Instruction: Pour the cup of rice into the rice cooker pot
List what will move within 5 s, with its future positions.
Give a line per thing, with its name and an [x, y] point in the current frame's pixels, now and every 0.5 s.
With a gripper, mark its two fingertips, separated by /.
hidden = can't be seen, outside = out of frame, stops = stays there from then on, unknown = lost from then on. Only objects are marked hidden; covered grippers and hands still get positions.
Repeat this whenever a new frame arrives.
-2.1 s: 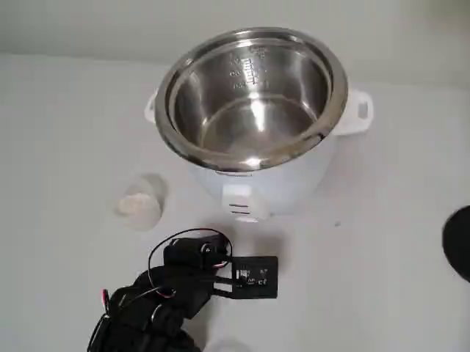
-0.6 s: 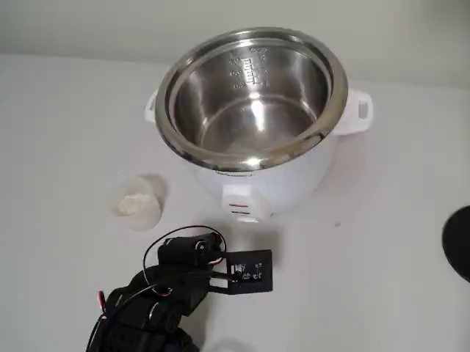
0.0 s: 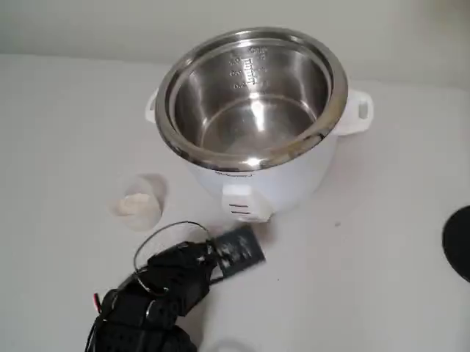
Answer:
translucent plastic cup: [137, 203] [137, 203] [137, 203] [139, 200] [146, 192] [152, 183] [139, 173] [105, 144] [82, 89] [168, 48] [209, 43]
black robot gripper: [187, 243]/[204, 251] [94, 255]/[166, 245] [95, 241]/[170, 220] [100, 228]/[174, 201] [111, 214]/[177, 189] [122, 201]/[181, 178] [117, 185]/[164, 162] [87, 152]/[132, 129] [63, 105]/[116, 84] [132, 27]/[184, 67] [187, 0]/[193, 64]

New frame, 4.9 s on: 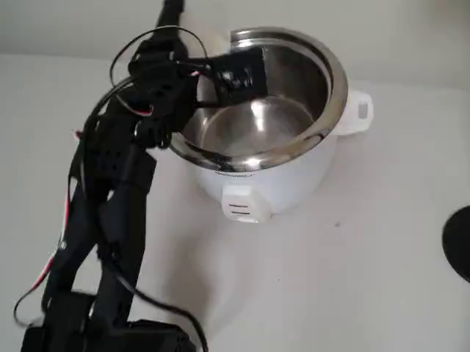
translucent plastic cup: [203, 45] [193, 40] [172, 35] [151, 31] [105, 75] [119, 139] [134, 202] [140, 192] stops
black robot gripper: [175, 0]/[189, 66] [167, 0]/[182, 57] [141, 0]/[169, 50] [115, 0]/[155, 42] [68, 79]/[137, 92] [87, 146]/[147, 149] [105, 213]/[158, 207] [115, 201]/[167, 193] [116, 203]/[171, 186] [97, 178]/[165, 180] [74, 146]/[158, 175]

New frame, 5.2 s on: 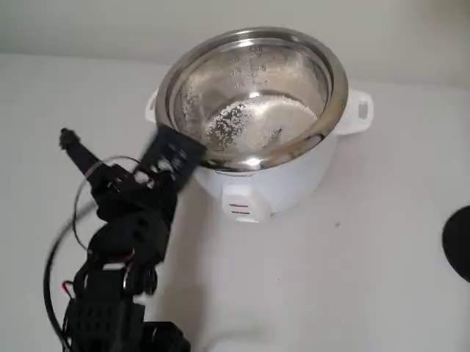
black robot gripper: [65, 133]/[155, 172] [125, 185]/[178, 212] [185, 237]/[201, 251] [208, 258]/[210, 267] stops

